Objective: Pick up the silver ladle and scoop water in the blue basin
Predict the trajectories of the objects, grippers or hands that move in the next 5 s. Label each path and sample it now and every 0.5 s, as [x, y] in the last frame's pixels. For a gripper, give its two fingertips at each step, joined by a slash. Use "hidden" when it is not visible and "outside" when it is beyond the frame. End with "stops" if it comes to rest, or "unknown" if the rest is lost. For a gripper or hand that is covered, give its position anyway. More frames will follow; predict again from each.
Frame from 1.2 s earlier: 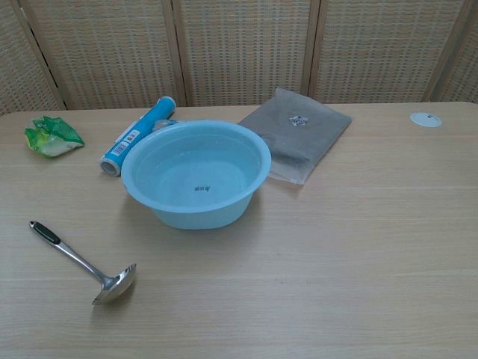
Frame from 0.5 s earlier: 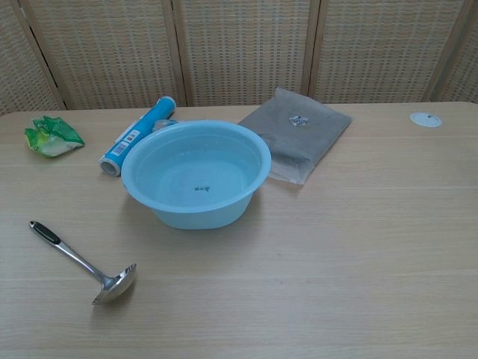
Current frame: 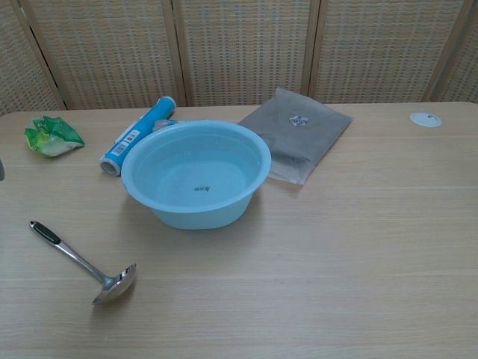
silver ladle with black handle: [90, 267] [90, 267] [90, 267] [90, 267] [89, 267] [90, 267] [84, 263] [70, 245] [78, 189] [121, 138] [159, 140]
robot gripper: [0, 199]/[1, 179] [25, 232]/[43, 218] [37, 238]/[54, 226] [43, 244]/[59, 233] [46, 247]/[59, 237] [48, 243]/[57, 236] [32, 230]/[41, 221] [8, 203]/[17, 193] [12, 150]/[22, 140] [61, 104]/[70, 97] [108, 103]/[116, 97]

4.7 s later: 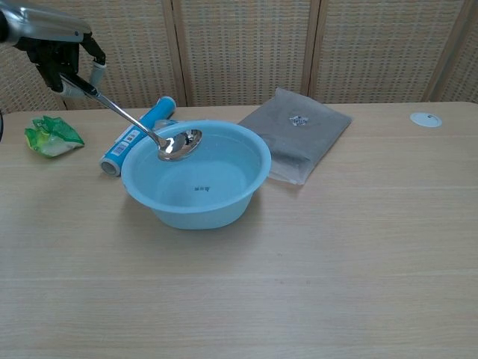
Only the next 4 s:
silver ladle with black handle: [142, 126] [171, 149] [187, 157] [196, 163] [191, 166] [189, 163] [199, 155] [188, 138] [162, 117]
robot gripper: [84, 94]/[93, 87] [124, 109]/[131, 103] [146, 117]/[154, 111] [159, 123]/[166, 117] [154, 126]/[163, 120] [150, 124]/[159, 117] [149, 118]/[157, 109] [128, 105]/[137, 97] [99, 76]/[108, 67]

